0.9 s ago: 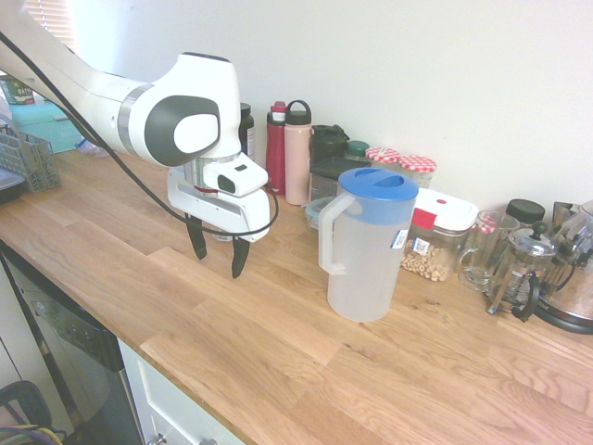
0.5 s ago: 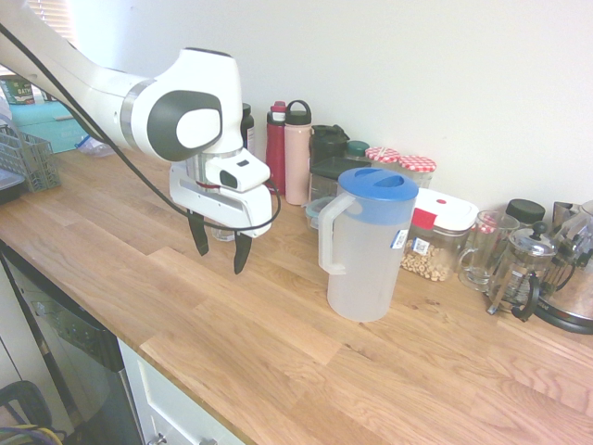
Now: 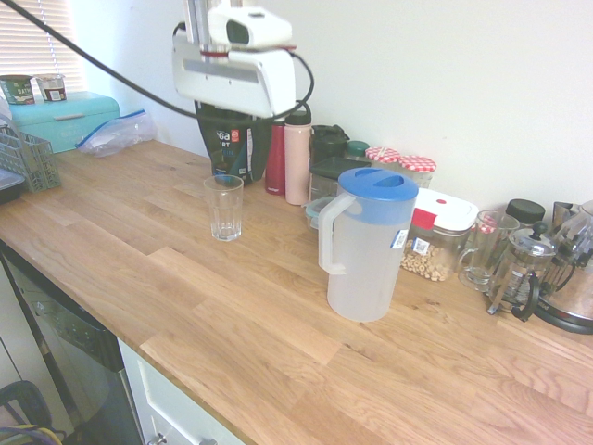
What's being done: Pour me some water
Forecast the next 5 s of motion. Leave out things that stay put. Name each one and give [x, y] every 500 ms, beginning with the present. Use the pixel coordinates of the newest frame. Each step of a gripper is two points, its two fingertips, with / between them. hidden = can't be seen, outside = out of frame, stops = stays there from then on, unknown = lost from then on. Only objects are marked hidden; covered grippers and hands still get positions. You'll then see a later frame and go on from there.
translucent pitcher with blue lid: [367, 244] [367, 244] [367, 244] [367, 244] [367, 242] [365, 237] [361, 222] [323, 178] [270, 146] [259, 164] [247, 182]
gripper: [257, 177]/[220, 163] [310, 169]/[271, 152] [341, 225]/[304, 204] [359, 234]/[321, 213] [354, 231]/[331, 219] [344, 223]/[335, 219] [341, 218]/[338, 216] [300, 145]/[296, 144] [261, 123]/[257, 123] [240, 128]/[235, 129] [248, 140]/[244, 141]

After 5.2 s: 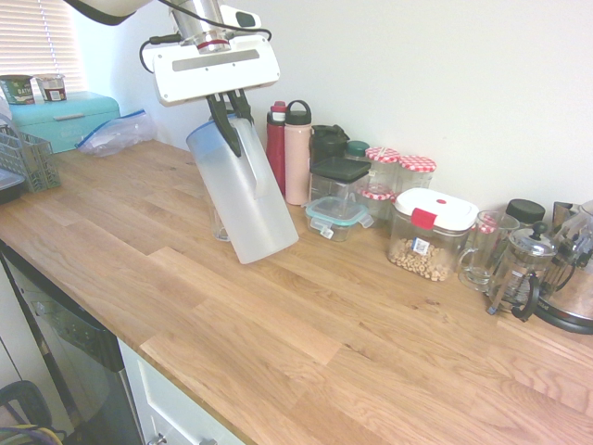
translucent pitcher with blue lid: [243, 189] [257, 196] [262, 195] [266, 182] [270, 167] [277, 160] [314, 181] [356, 204] [363, 224] [357, 241] [361, 250]
gripper: [247, 146]/[244, 147] [261, 150]/[257, 151] [262, 149]/[258, 150] [259, 148]/[255, 149] [261, 127]/[258, 128] [275, 119]/[271, 119] [302, 156]/[297, 155] [338, 186]/[334, 185] [338, 216]/[334, 214] [338, 231]/[334, 229] [345, 241]/[341, 239]

